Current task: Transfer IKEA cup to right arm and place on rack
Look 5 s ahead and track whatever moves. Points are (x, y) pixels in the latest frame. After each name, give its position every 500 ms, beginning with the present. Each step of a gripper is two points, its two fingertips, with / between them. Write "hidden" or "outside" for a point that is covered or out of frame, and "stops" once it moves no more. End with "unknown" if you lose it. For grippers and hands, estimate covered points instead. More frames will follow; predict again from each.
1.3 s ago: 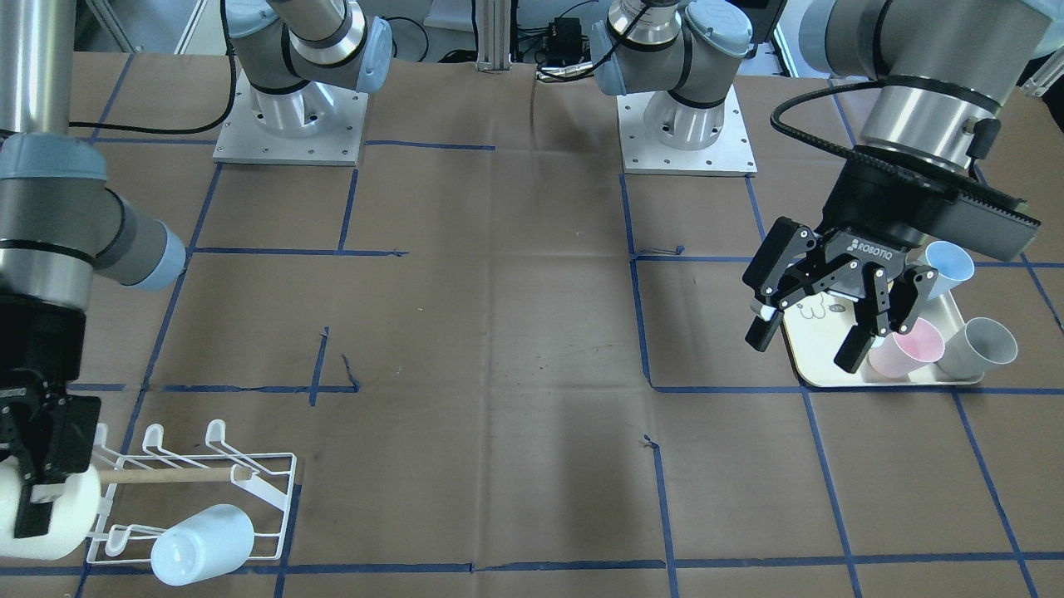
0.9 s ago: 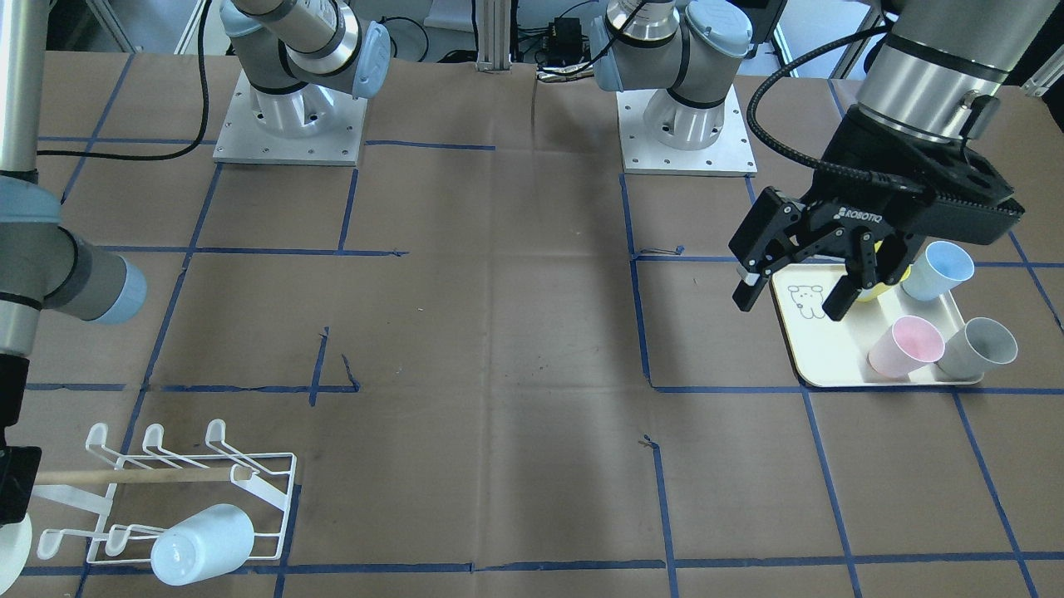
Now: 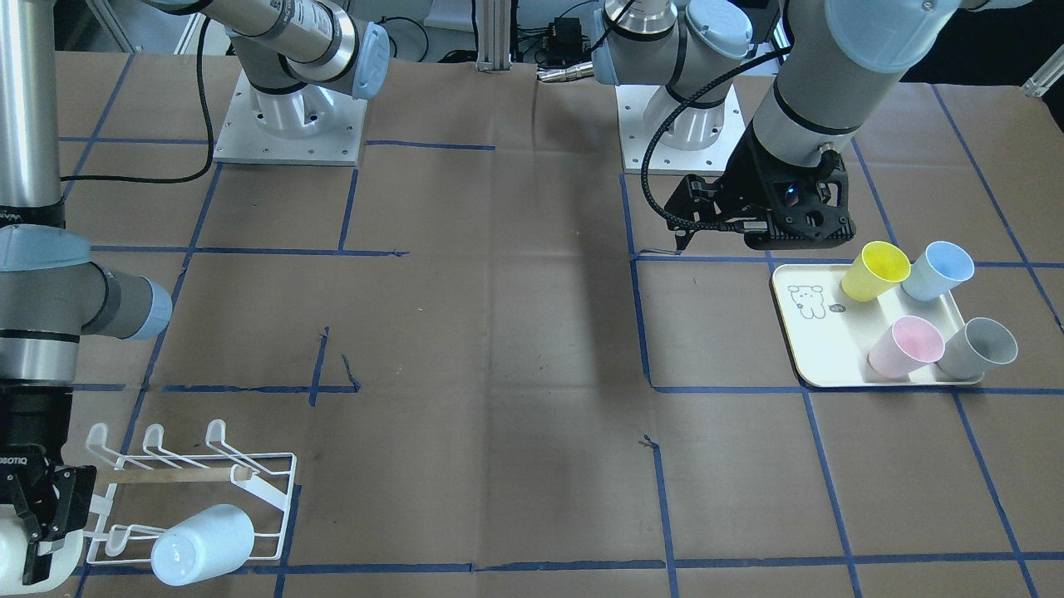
white cup: (32, 555) (49, 553) (66, 550) (82, 548) stops
robot's right gripper: (26, 584)/outside (51, 568)/outside (58, 558)/outside outside (82, 459)/outside (242, 303)/(164, 303) (311, 179)/(231, 176) (314, 161)/(233, 157) (315, 169)/(235, 164) stops

